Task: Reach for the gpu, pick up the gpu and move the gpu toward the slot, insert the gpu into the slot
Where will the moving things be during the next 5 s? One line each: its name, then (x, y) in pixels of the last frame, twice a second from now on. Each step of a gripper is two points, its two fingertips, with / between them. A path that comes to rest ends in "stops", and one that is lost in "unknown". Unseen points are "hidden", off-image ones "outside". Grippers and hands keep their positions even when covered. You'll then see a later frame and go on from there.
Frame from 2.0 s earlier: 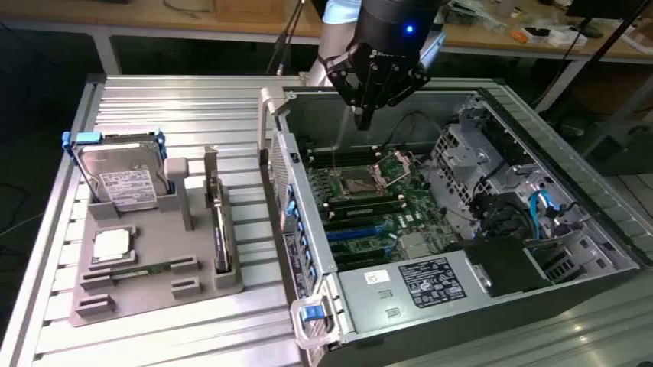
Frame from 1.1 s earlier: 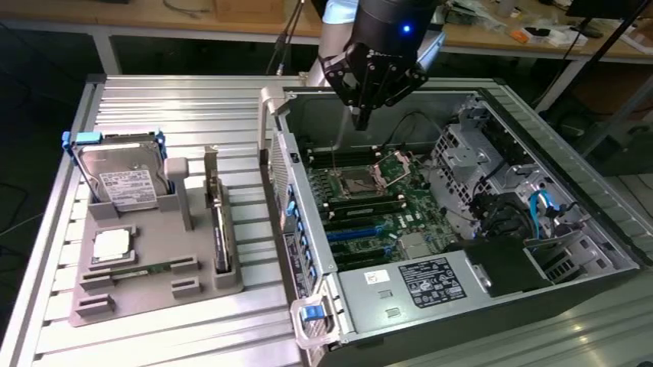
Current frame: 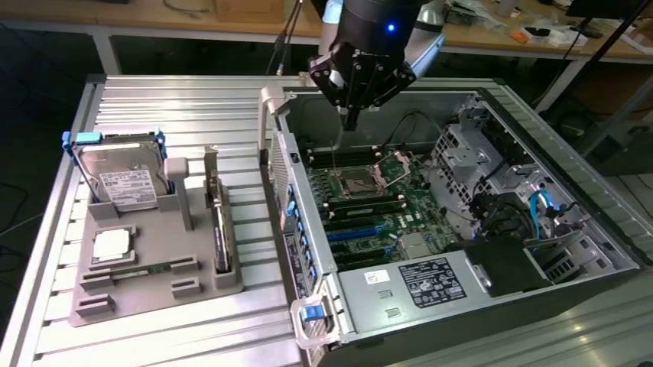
gripper: (348, 124)/(347, 124) (339, 125)/(338, 125) (323, 126)/(322, 126) (306, 126)/(305, 126) (291, 127)/(290, 127) (274, 128)/(273, 128) (258, 129)/(257, 129) (241, 129)/(240, 129) (223, 130)/(222, 130) (205, 131)/(205, 131) (198, 131)/(198, 131)

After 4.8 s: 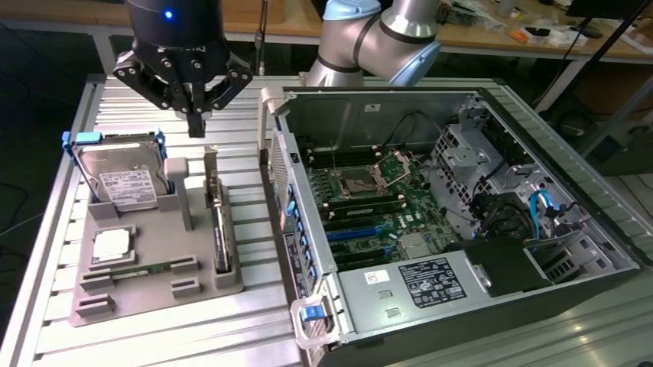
gripper: (199, 131)/(198, 131) (198, 131)/(198, 131) (199, 132)/(198, 132) (199, 133)/(198, 133) (205, 133)/(192, 134) (207, 135)/(190, 136) (208, 144)/(189, 145) (214, 149)/(182, 151) (214, 158)/(183, 160) (217, 167)/(186, 169) (226, 174)/(195, 176)

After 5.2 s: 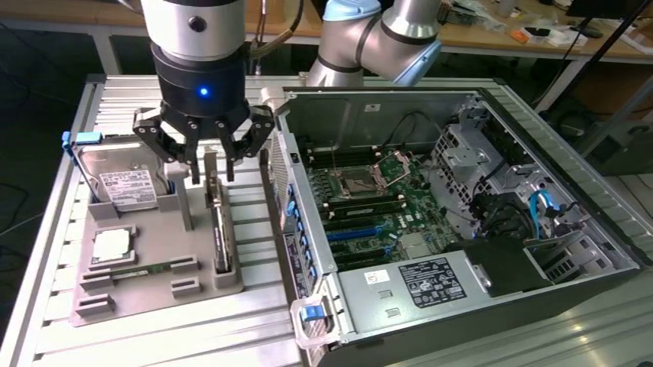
gripper: (230, 175)/(200, 178) (232, 180)/(203, 183) (233, 187)/(204, 189) (233, 192)/(204, 195) (234, 198)/(205, 201) (234, 204)/(206, 207) (234, 209)/(207, 212) (235, 214)/(207, 217) (235, 218)/(208, 221) stops

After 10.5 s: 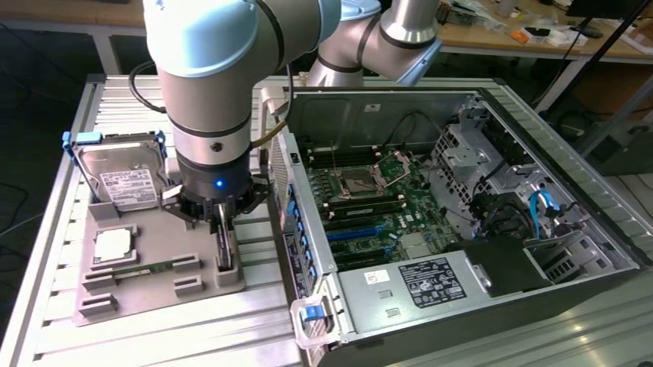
graphics card: (220, 213) (220, 212) (220, 210) (220, 208) (219, 207) (220, 205) (220, 202) (220, 196) (219, 189) (218, 180) (218, 167)
gripper: (228, 224)/(216, 226) (228, 224)/(216, 226) (228, 222)/(215, 224) (227, 218)/(215, 221) (227, 216)/(215, 218) (227, 213)/(214, 215) (227, 210)/(215, 212) (228, 205)/(215, 207) (227, 193)/(214, 196) (227, 183)/(212, 186) (226, 167)/(210, 168)

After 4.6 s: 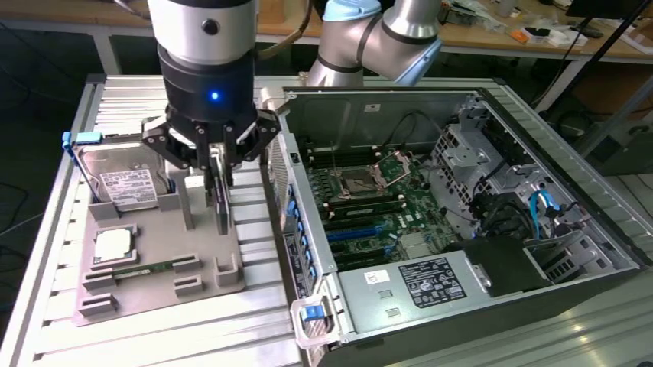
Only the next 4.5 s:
graphics card: (218, 178) (218, 165) (217, 155) (216, 146) (217, 139) (218, 131) (223, 121) (244, 120) (268, 122) (289, 123)
gripper: (227, 181)/(212, 183) (226, 164)/(210, 166) (225, 152)/(209, 153) (224, 144)/(208, 145) (225, 136)/(208, 137) (225, 125)/(208, 126) (228, 113)/(210, 114) (254, 113)/(237, 114) (275, 114)/(258, 115) (298, 115)/(282, 116)

